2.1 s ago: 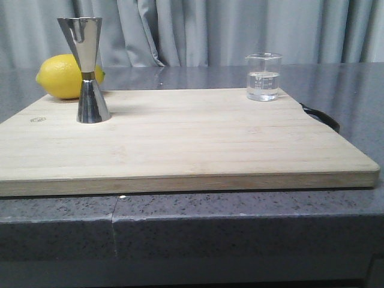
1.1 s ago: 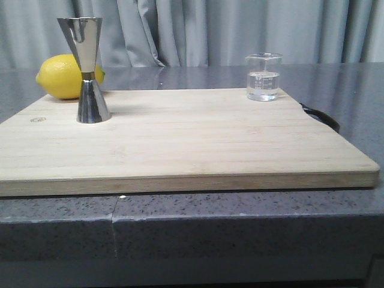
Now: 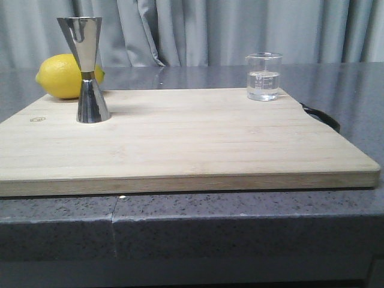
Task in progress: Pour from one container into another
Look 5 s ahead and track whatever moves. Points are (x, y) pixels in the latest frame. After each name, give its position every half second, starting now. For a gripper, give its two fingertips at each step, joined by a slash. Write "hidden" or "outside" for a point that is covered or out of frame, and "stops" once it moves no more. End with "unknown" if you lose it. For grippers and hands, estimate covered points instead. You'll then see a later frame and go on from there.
steel double-cone jigger: (86, 70) (86, 70) (86, 70) (86, 70) (86, 70) (86, 70) (86, 70) (86, 70) (86, 70) (88, 68) (93, 66)
robot's left gripper: outside outside outside outside (3, 23)/(39, 21) (61, 49)/(98, 50) (75, 69)/(111, 72) (91, 72)/(126, 74) (96, 81)/(131, 84) (101, 69)/(119, 70) (106, 69)/(115, 69)
robot's right gripper: outside outside outside outside (367, 10)/outside (342, 28)/outside (343, 20)/outside (343, 20)/outside (342, 22)/outside (342, 22)/outside (333, 34)/(376, 33)

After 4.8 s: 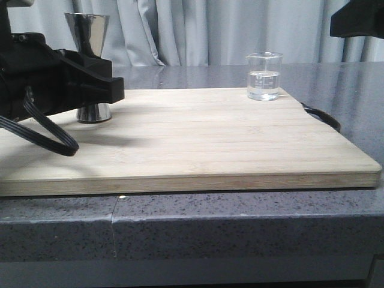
steel double-cone jigger: (90, 67) (97, 64) (107, 43) (121, 37) (129, 41) (132, 42) (134, 43) (136, 44) stops
robot's left gripper: (105, 69)/(115, 70) (111, 69)/(120, 69) (116, 31)/(125, 30) (140, 39)/(149, 38) (149, 41)/(158, 40) (151, 42)/(160, 41) (151, 42)/(160, 41) (153, 43)/(162, 42) stops
robot's right gripper: (342, 23)/outside (310, 47)/(351, 45) (282, 56)/(321, 52) (265, 69)/(301, 64) (249, 63)/(283, 59) (250, 65)/(283, 60) (248, 76)/(280, 71) (247, 75)/(280, 70) (243, 71)/(275, 66) (242, 79)/(273, 75) (246, 77)/(270, 74)

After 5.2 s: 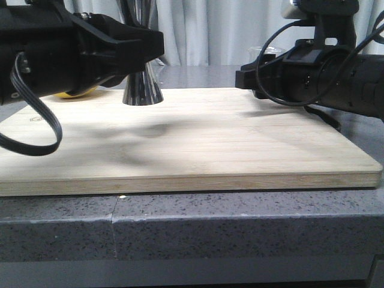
steel double-cone jigger: (139, 44) (142, 45) (151, 46) (163, 49) (171, 53) (172, 55) (170, 57) (171, 59) stops
small clear glass beaker: (266, 71) (260, 59) (257, 17) hidden hidden hidden hidden hidden hidden hidden hidden
robot's left gripper: (154, 43)/(163, 42) (157, 44)/(166, 43) (166, 46)/(174, 46) (180, 47)/(188, 47) (192, 53)/(200, 53) (192, 53)/(201, 53) (189, 60)/(198, 60) (188, 60)/(197, 60) (190, 63)/(198, 63) stops
robot's right gripper: (246, 71)/(270, 68) (242, 61)/(266, 57) outside outside outside outside outside outside outside outside outside

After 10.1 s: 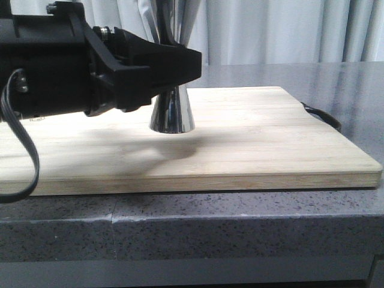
steel double-cone jigger: (173, 61) (170, 58) (166, 57) (164, 57) (164, 57) (164, 57) (164, 57) (164, 57) (164, 57) (164, 57) (155, 54)
small clear glass beaker: hidden (245, 8) (253, 43) (255, 69) (253, 80) (252, 85) stops
robot's left gripper: (190, 62)/(199, 63) (188, 60)/(197, 61) (181, 58)/(189, 59) stops
robot's right gripper: outside outside (232, 46)/(256, 42) (238, 72)/(263, 67) (231, 85)/(255, 80) (231, 87)/(255, 80) (230, 88)/(256, 80) (225, 87)/(260, 77) (228, 74)/(264, 64) (237, 77)/(274, 66) (252, 68)/(292, 58)

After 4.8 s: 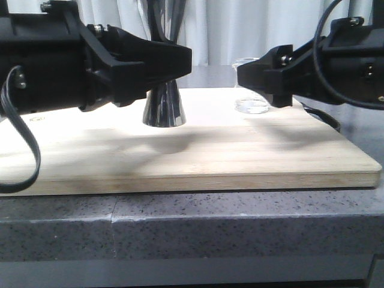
steel double-cone jigger: (164, 57) (142, 50) (112, 45) (88, 43) (92, 54) (98, 69) (103, 70) stops
robot's left gripper: (181, 58)/(189, 59) (157, 52)/(164, 52) (112, 43)/(118, 43) (104, 50)/(111, 50) (107, 59)/(114, 59) (113, 74)/(119, 75) (120, 78)/(126, 79) (121, 79)/(127, 79) (120, 79)/(127, 79) (120, 88)/(131, 89) (117, 96)/(135, 99)
robot's right gripper: (245, 71)/(283, 60) (266, 58)/(308, 48) (269, 51)/(311, 41) (268, 50)/(311, 40) (268, 49)/(311, 39) (268, 49)/(311, 39) (268, 49)/(311, 39) (268, 47)/(311, 37) (268, 46)/(311, 37) (268, 41)/(311, 32) (268, 41)/(311, 32)

